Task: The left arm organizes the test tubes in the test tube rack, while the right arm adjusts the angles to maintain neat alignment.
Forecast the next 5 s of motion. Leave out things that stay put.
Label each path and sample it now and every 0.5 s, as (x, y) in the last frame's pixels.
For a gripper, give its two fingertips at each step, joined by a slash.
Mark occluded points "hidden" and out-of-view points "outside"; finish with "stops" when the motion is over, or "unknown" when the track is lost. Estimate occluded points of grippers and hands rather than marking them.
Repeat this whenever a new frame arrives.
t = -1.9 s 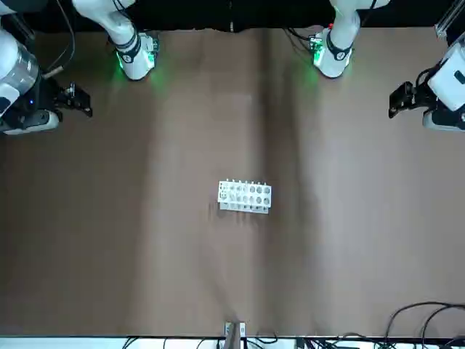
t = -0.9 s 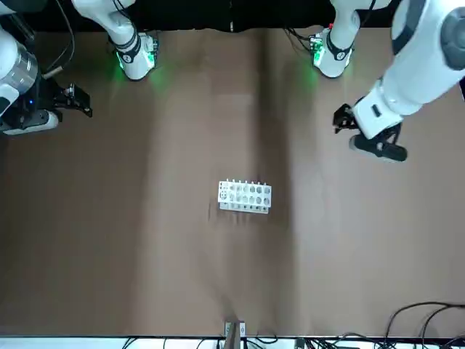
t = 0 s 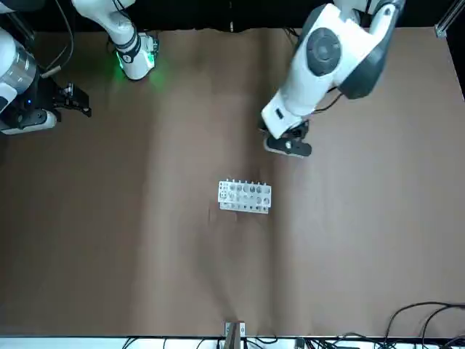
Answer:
right gripper: (260, 130)/(265, 135) (234, 147)/(243, 151) (234, 162)/(243, 165) (235, 176)/(245, 179) (235, 181)/(246, 184) (235, 182)/(246, 185) (235, 184)/(246, 187) (235, 185)/(246, 188) stops

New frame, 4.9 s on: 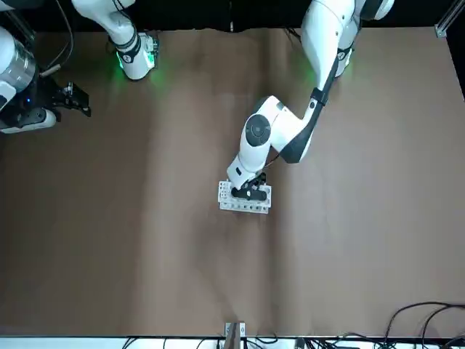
right gripper: (238, 186)/(243, 188) (238, 186)/(242, 188) (238, 186)/(242, 188) (237, 185)/(242, 187) (237, 185)/(241, 186) (236, 182)/(241, 184) (236, 180)/(240, 181) (234, 174)/(238, 176) (233, 171)/(238, 173) (236, 173)/(240, 175) (237, 175)/(241, 177)

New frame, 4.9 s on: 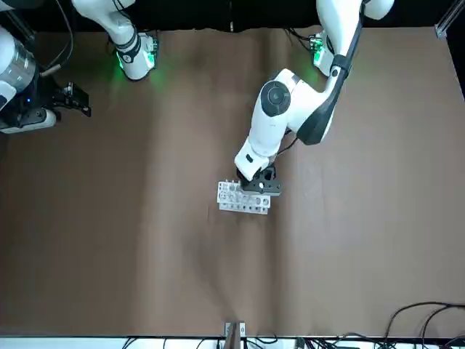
clear test tube: (240, 182) (238, 183) (235, 184) (234, 185) (233, 186) stops
left gripper: (89, 117)/(91, 112) (89, 117)/(91, 112) (89, 117)/(91, 112) (89, 117)/(91, 112) (89, 117)/(91, 112) (89, 117)/(91, 112) (89, 117)/(91, 112) (99, 114)/(100, 110) (136, 113)/(139, 109) (190, 120)/(195, 117) (227, 144)/(236, 142)
right gripper: (238, 174)/(242, 177) (236, 175)/(240, 177) (233, 176)/(238, 178) (232, 178)/(237, 180) (232, 181)/(236, 183) (231, 182)/(238, 184) (232, 182)/(241, 185) (263, 166)/(271, 172) (325, 144)/(329, 152) (386, 129)/(387, 136) (399, 125)/(400, 133)

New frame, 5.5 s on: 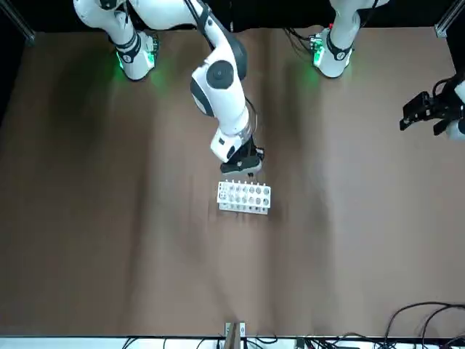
left gripper: (246, 166)/(257, 164) (248, 180)/(260, 179) (246, 185)/(258, 184) (243, 189)/(254, 187) (241, 190)/(251, 189) (242, 190)/(248, 189) (242, 190)/(248, 189) (242, 189)/(251, 188) (240, 184)/(251, 183) (228, 178)/(239, 174) (174, 175)/(181, 168)
right gripper: (400, 124)/(401, 131) (401, 123)/(403, 130) (398, 125)/(400, 132) (392, 127)/(393, 133) (388, 130)/(390, 137) (387, 133)/(389, 139) (387, 135)/(388, 142) stops

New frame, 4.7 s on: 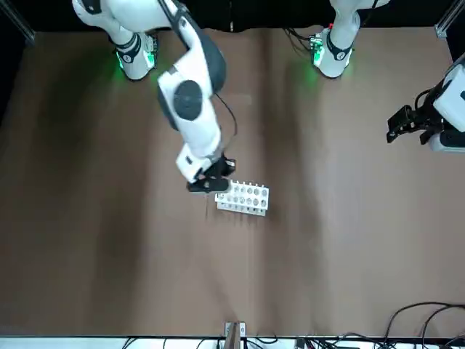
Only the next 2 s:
left gripper: (222, 176)/(232, 172) (151, 174)/(155, 167) (93, 163)/(97, 156) (76, 142)/(83, 137) (75, 127)/(84, 124)

